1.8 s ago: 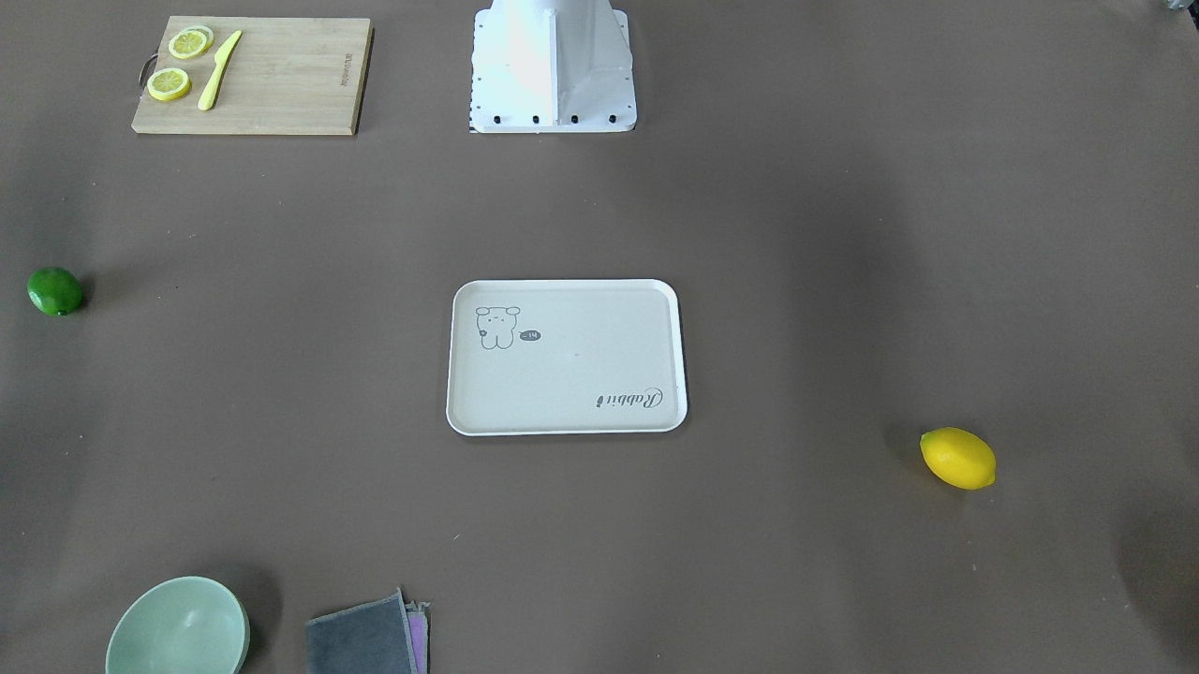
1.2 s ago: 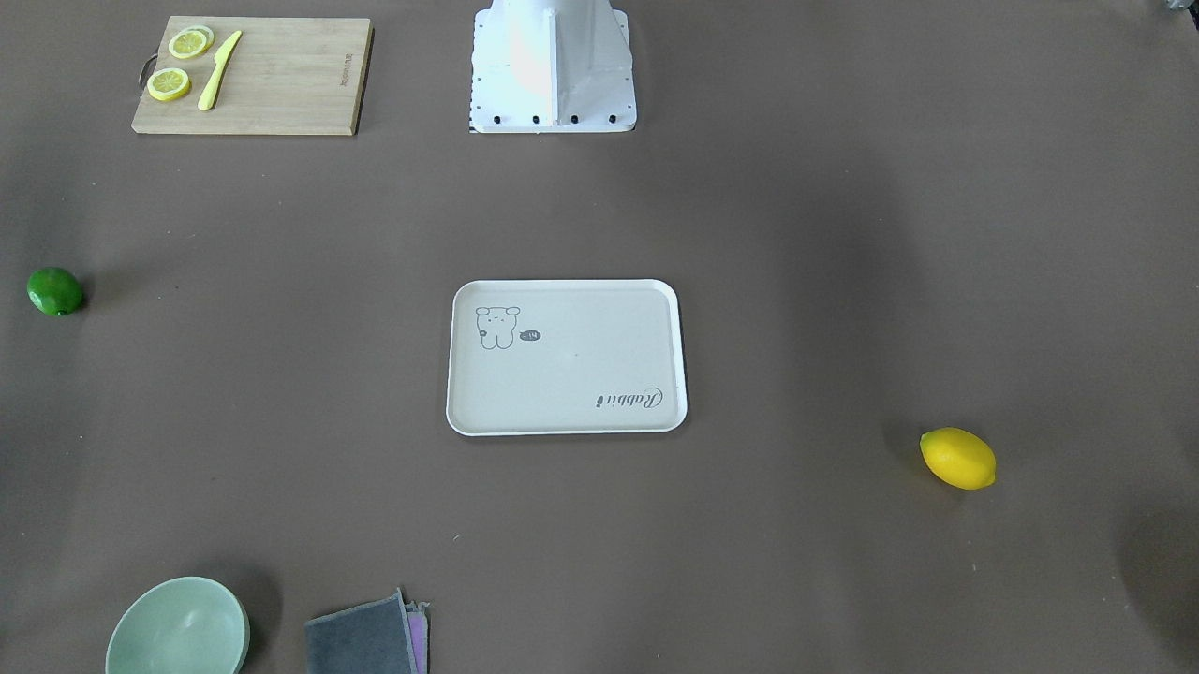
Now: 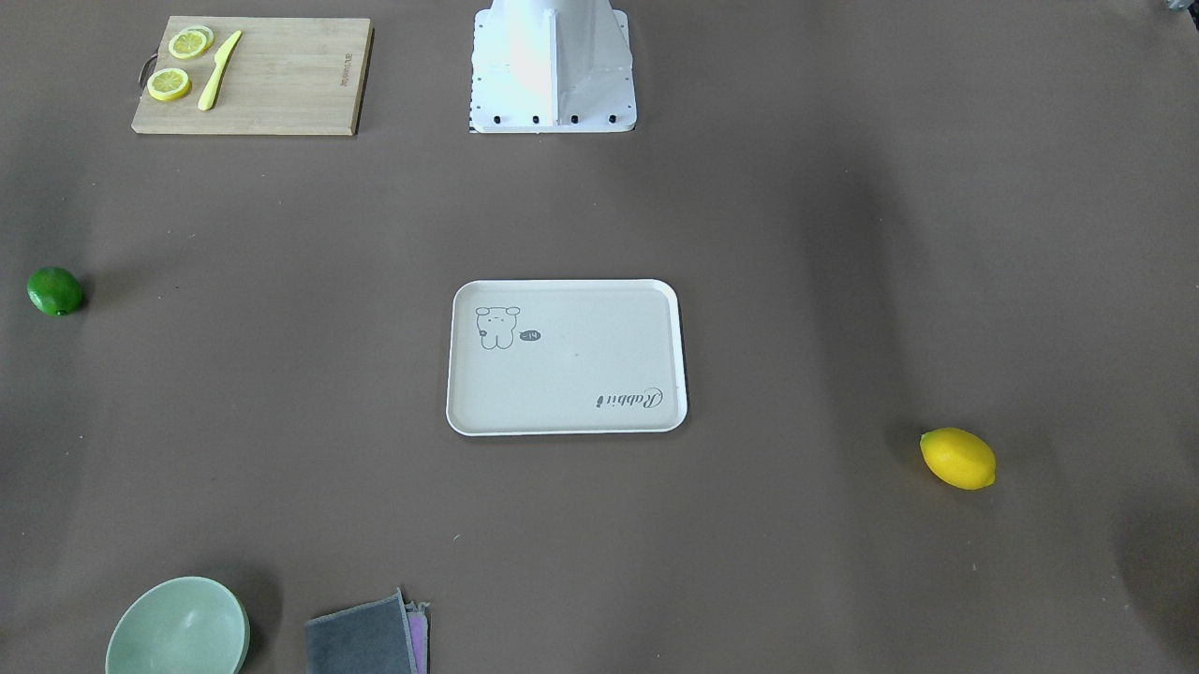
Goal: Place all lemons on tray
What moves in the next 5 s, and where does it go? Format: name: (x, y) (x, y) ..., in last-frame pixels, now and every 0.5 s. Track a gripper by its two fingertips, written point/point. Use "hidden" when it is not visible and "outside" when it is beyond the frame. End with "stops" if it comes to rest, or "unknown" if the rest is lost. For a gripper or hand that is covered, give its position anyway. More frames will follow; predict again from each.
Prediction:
yellow lemon: (957, 459) (957, 459) (957, 459) (957, 459) (957, 459) (957, 459) (957, 459) (957, 459) (957, 459) (943, 454) (853, 424)
robot's left gripper: outside outside/(1140, 350) (1073, 407)/(1010, 405) (1027, 424)/(968, 438) (1021, 416)/(970, 444) (1006, 418)/(960, 451) (1002, 432)/(955, 463) (987, 431)/(939, 461) (976, 437)/(928, 466) (959, 444)/(921, 464) (911, 434)/(874, 455)
robot's right gripper: outside outside (6, 353)/outside (18, 367)/outside stops

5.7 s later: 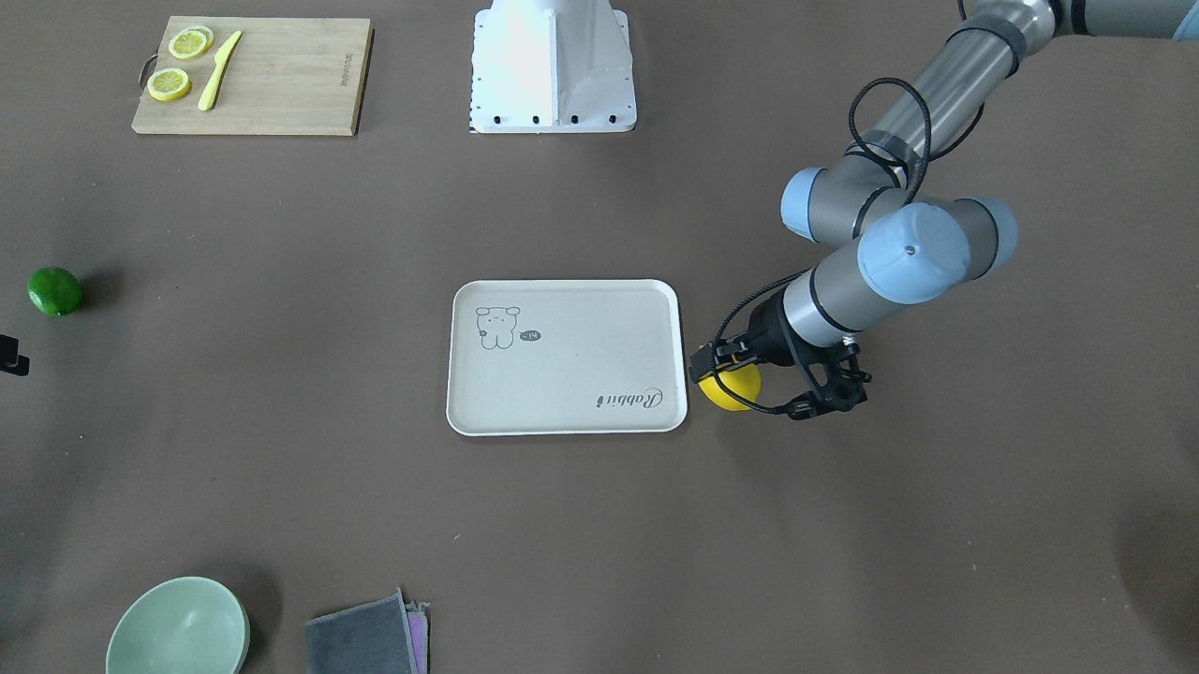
yellow lemon: (731, 382) (646, 355) (561, 350) (494, 348) (490, 349) stops
green lime: (56, 290) (56, 290) (56, 290) (56, 290) (56, 290) (56, 290) (56, 290) (56, 290) (70, 294) (96, 301) (126, 308)
robot's left gripper: (738, 365)/(696, 374) (654, 337)/(610, 343) (641, 328)/(583, 338) (709, 370)/(652, 386) (866, 407)/(808, 415) (949, 410)/(888, 407) stops
robot's right gripper: (25, 366)/outside (29, 366)/outside (31, 366)/outside (34, 365)/outside (38, 359)/outside (57, 302)/outside (64, 260)/outside (82, 254)/(10, 276) (96, 266)/(30, 288) (100, 283)/(58, 298) (149, 296)/(106, 309)

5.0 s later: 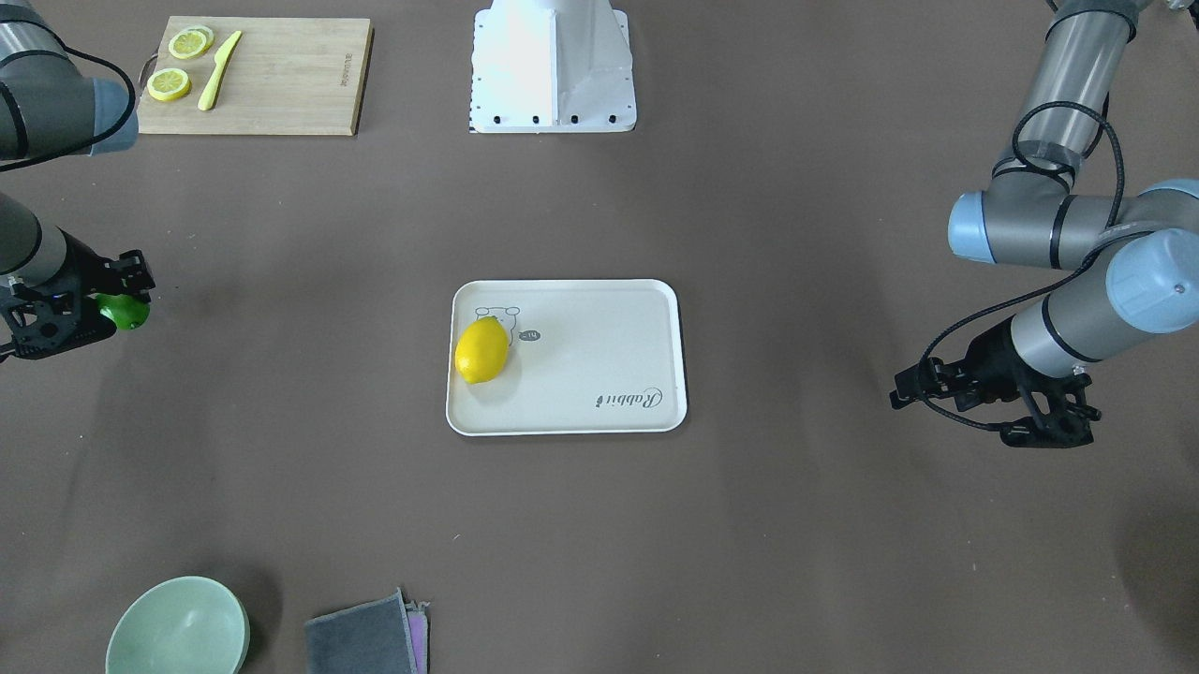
green lime: (122, 307) (273, 323) (393, 335) (492, 343) (579, 350) stops
robot's left gripper: (956, 405)/(895, 401) (956, 405)/(895, 402) (955, 404)/(895, 402) (955, 404)/(894, 401) (954, 404)/(894, 401) (955, 404)/(895, 402) (979, 406)/(919, 405) (1067, 415)/(1005, 415) outside/(1129, 406) outside outside
robot's right gripper: (146, 295)/(103, 308) (284, 316)/(241, 322) (446, 320)/(404, 320) (581, 322)/(540, 319) (617, 320)/(551, 315) (608, 333)/(537, 327) (499, 372)/(427, 368) (258, 389)/(182, 393) (17, 370)/outside outside outside

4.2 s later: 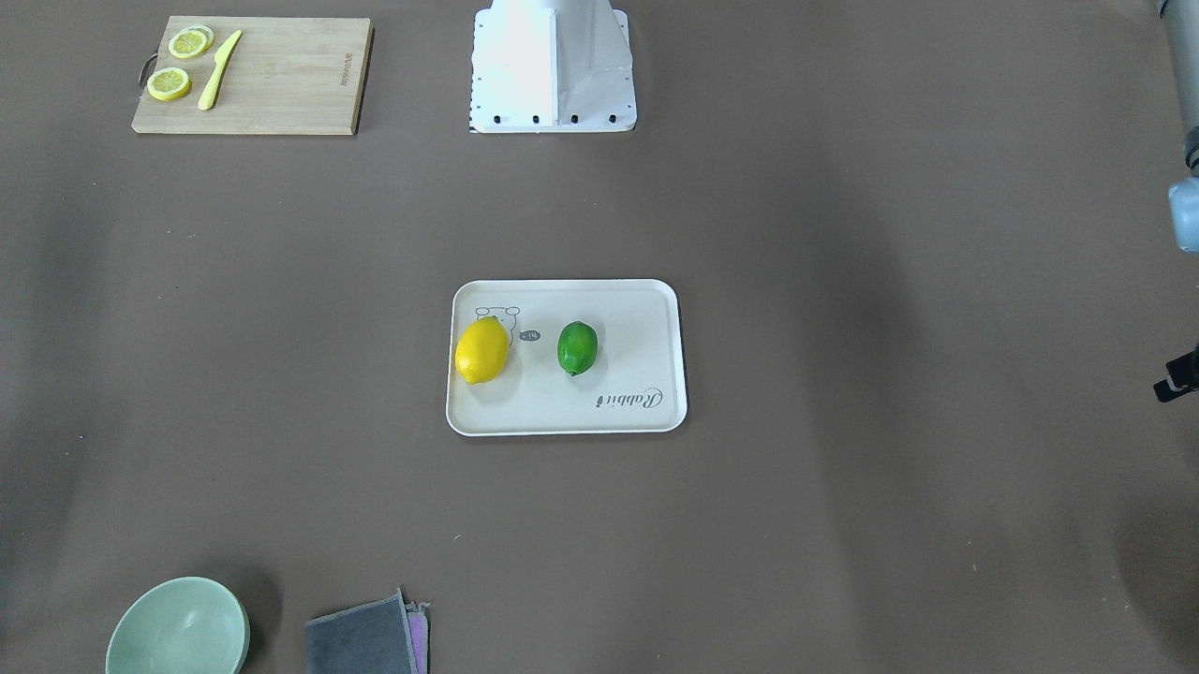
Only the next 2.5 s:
robot's left gripper: outside/(1163, 397) outside outside stops

